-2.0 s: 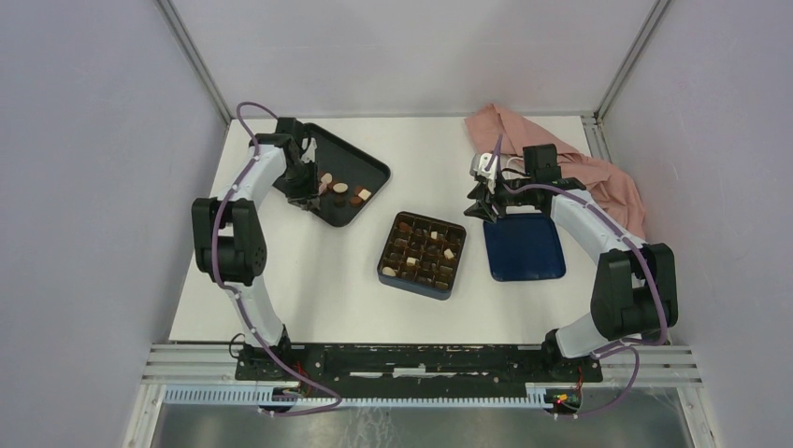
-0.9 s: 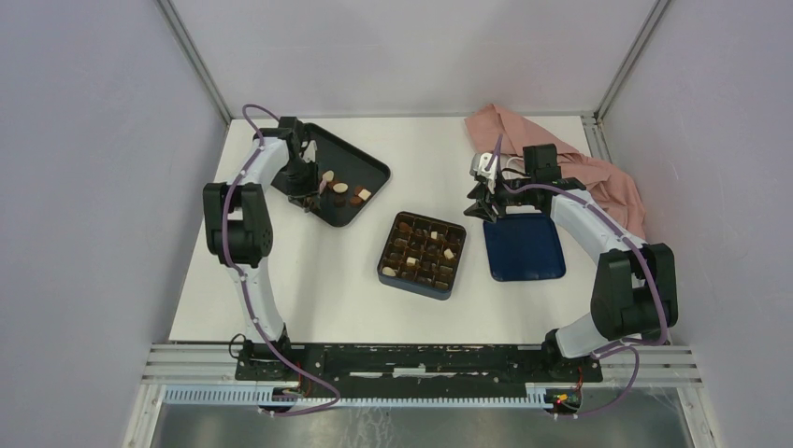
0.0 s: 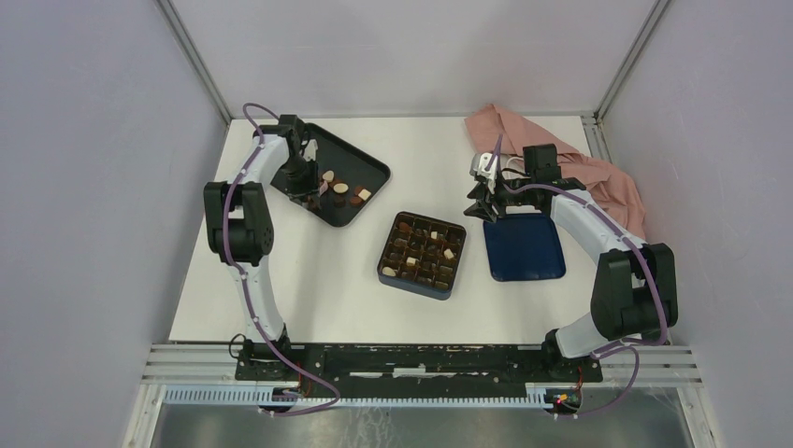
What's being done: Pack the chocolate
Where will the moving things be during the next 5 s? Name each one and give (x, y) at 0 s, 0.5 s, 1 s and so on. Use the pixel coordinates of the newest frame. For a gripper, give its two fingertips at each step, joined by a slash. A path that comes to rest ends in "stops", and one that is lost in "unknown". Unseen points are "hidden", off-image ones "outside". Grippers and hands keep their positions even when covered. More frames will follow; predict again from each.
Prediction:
robot's left gripper: (311, 208)/(320, 207) (309, 208)/(318, 207) (311, 210)/(318, 209) (311, 208)/(317, 207) (310, 213)/(318, 211) (309, 213)/(320, 210) (312, 207)/(322, 204) (314, 207)/(322, 205) (316, 208)/(324, 206) (324, 220)/(331, 218) (326, 226)/(333, 225)
robot's right gripper: (465, 212)/(468, 196) (464, 212)/(467, 197) (464, 224)/(466, 205) (462, 223)/(465, 203) (462, 224)/(464, 204) (462, 224)/(464, 204) (462, 225)/(464, 205) (462, 225)/(464, 205) (462, 227)/(463, 202) (446, 228)/(443, 202) (442, 230)/(442, 213)

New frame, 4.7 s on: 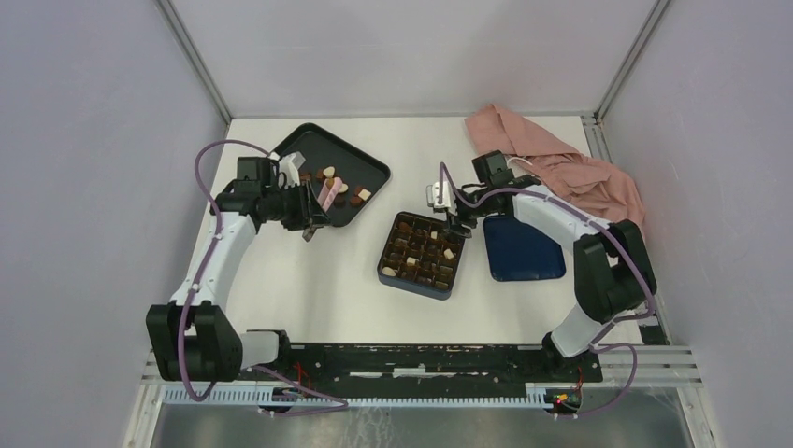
dark compartmented chocolate box: (421, 255) (421, 255) (421, 257) (420, 263) (418, 271) (418, 271) (418, 270) (420, 260) (415, 232) (414, 229) (415, 251)
pink-tipped tongs: (322, 208) (323, 210) (326, 213) (337, 219) (350, 227) (355, 235) (358, 240) (357, 242) (363, 245) (382, 257) (397, 272)
round caramel chocolate: (331, 182) (333, 183) (336, 184) (348, 190) (364, 199) (369, 207) (372, 212) (371, 211) (379, 213) (401, 228) (416, 249)
robot's left gripper: (324, 223)/(331, 221) (327, 226)/(333, 225) (328, 228)/(334, 226) (337, 233)/(344, 232) (354, 244)/(361, 244) (360, 252)/(367, 252) (359, 256)/(367, 256) (359, 255)/(366, 256) (363, 258)/(370, 259) (381, 271)/(387, 274) (393, 287)/(400, 291)
robot's right gripper: (442, 234)/(439, 212) (440, 227)/(440, 214) (436, 222)/(436, 221) (437, 228)/(437, 225) (434, 238)/(439, 227) (425, 238)/(430, 227) (428, 236)/(429, 234) (426, 223)/(426, 223) (422, 194)/(422, 194) (422, 189)/(422, 189) (418, 215)/(418, 215)

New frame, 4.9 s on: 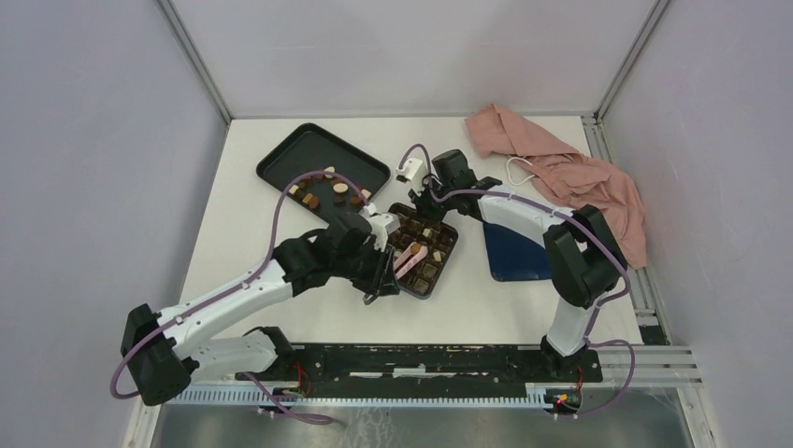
pink-tipped tongs: (396, 271) (403, 281) (409, 285) (413, 278) (417, 270) (362, 202) (324, 185) (317, 186) stops
round caramel chocolate: (415, 248) (419, 262) (425, 265) (427, 269) (430, 274) stops
robot's left gripper: (391, 287)/(398, 290) (394, 296)/(402, 299) (399, 297)/(407, 301) (401, 299)/(411, 303) (404, 283)/(416, 288) (365, 218)/(375, 217) (316, 197)/(326, 195) stops
robot's right gripper: (418, 213)/(418, 213) (417, 223)/(421, 217) (423, 211)/(434, 195) (440, 207)/(450, 190) (446, 201)/(456, 183) (447, 201)/(456, 181) (448, 204)/(456, 184) (448, 209)/(455, 190) stops

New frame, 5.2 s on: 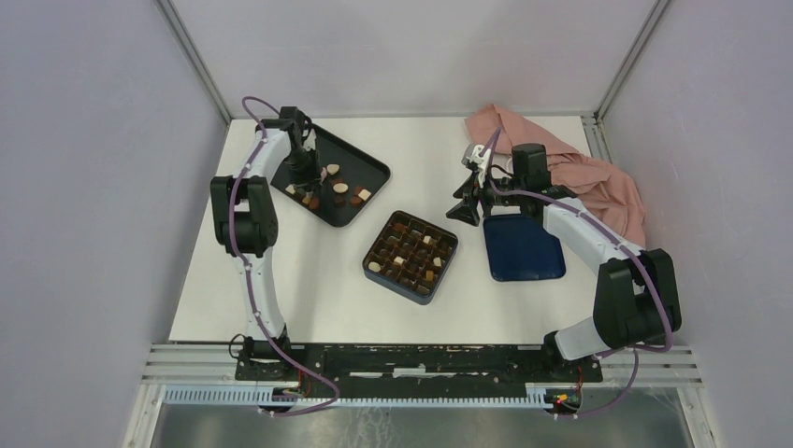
dark compartmented chocolate box: (410, 257) (410, 257) (410, 257) (410, 257) (412, 259) (418, 251) (422, 227) (425, 215) (419, 214) (413, 227) (411, 245)
pink-tipped tongs: (313, 182) (315, 182) (320, 195) (329, 213) (339, 224) (350, 231) (363, 238) (371, 245) (377, 249) (382, 256) (385, 267)
round caramel chocolate: (430, 275) (430, 275) (430, 275) (430, 275) (434, 275) (441, 266) (445, 245) (447, 233) (441, 233) (434, 247) (429, 265)
dark brown chocolate: (320, 174) (321, 171) (330, 173) (344, 183) (356, 192) (369, 199) (384, 208) (394, 216) (401, 221) (406, 230) (410, 244)
robot's left gripper: (314, 196)/(322, 195) (314, 193)/(322, 191) (320, 205)/(327, 203) (337, 230)/(343, 229) (343, 237)/(348, 237) (355, 251)/(360, 251) (364, 252)/(369, 254) (373, 258)/(378, 260) (378, 262)/(383, 265) (381, 269)/(386, 272) (382, 280)/(387, 283)
robot's right gripper: (447, 214)/(454, 195) (447, 214)/(454, 196) (447, 223)/(451, 200) (430, 237)/(433, 217) (433, 231)/(434, 226) (434, 221)/(434, 221) (441, 192)/(441, 192) (444, 178)/(444, 178) (443, 175)/(443, 175) (432, 193)/(432, 193) (428, 216)/(428, 215)

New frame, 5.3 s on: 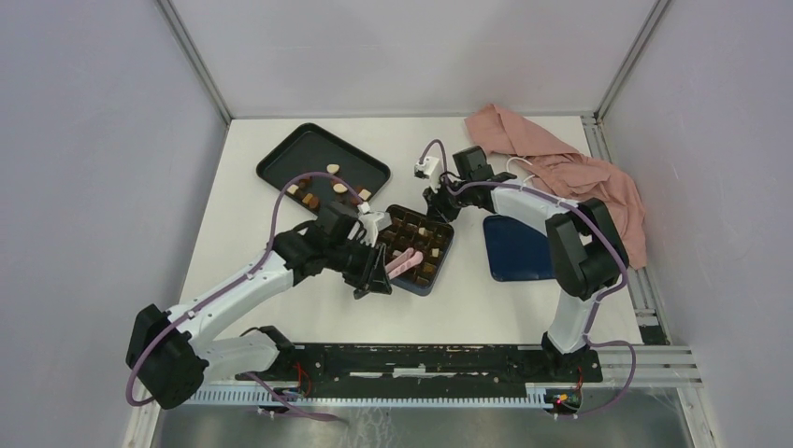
pink-tipped tongs: (389, 272) (399, 285) (400, 284) (401, 284) (402, 282) (383, 249) (280, 224) (269, 226) stops
dark brown chocolate: (414, 254) (421, 267) stops
robot's left gripper: (385, 288)/(391, 290) (391, 296)/(398, 300) (393, 295)/(400, 299) (393, 296)/(400, 300) (393, 297)/(402, 301) (381, 259)/(388, 260) (292, 226)/(298, 222) (272, 240)/(278, 234) (267, 241)/(283, 221) (296, 211)/(314, 196) (356, 216)/(370, 215)
robot's right gripper: (427, 218)/(429, 214) (444, 201)/(453, 185) (448, 199)/(456, 183) (450, 198)/(458, 182) (452, 198)/(460, 182) (453, 196)/(461, 180) (453, 196)/(462, 180) (453, 197)/(461, 181) (453, 198)/(460, 181) (451, 215)/(457, 186) (452, 227)/(455, 192)

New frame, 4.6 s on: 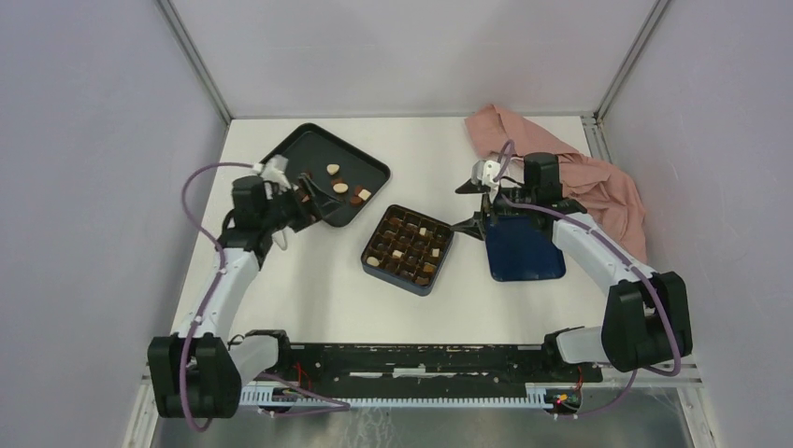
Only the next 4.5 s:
dark compartmented chocolate box: (408, 250) (408, 250) (408, 250) (404, 246) (400, 242) (397, 238) (400, 235) (404, 243) (411, 244) (419, 246)
round caramel chocolate: (428, 267) (428, 267) (428, 267) (425, 265) (422, 262) (419, 259) (420, 256) (425, 262) (435, 260) (444, 257)
dark brown chocolate: (416, 266) (416, 266) (416, 266) (412, 262) (407, 258) (403, 254) (404, 253) (409, 257) (419, 257) (429, 257)
robot's left gripper: (324, 213)/(343, 204) (361, 223)/(373, 223) (369, 234)/(378, 235) (377, 241)/(377, 241) (372, 239)/(372, 239) (357, 232)/(357, 232) (358, 228)/(358, 228) (366, 239)/(366, 239) (380, 249)/(380, 249) (378, 245)/(397, 242)
robot's right gripper: (451, 226)/(456, 191) (451, 226)/(455, 191) (452, 227)/(455, 193) (452, 226)/(456, 192) (455, 220)/(459, 187) (469, 205)/(476, 172) (470, 204)/(478, 172) (478, 202)/(495, 174) (487, 191)/(507, 167) (485, 196)/(503, 174)

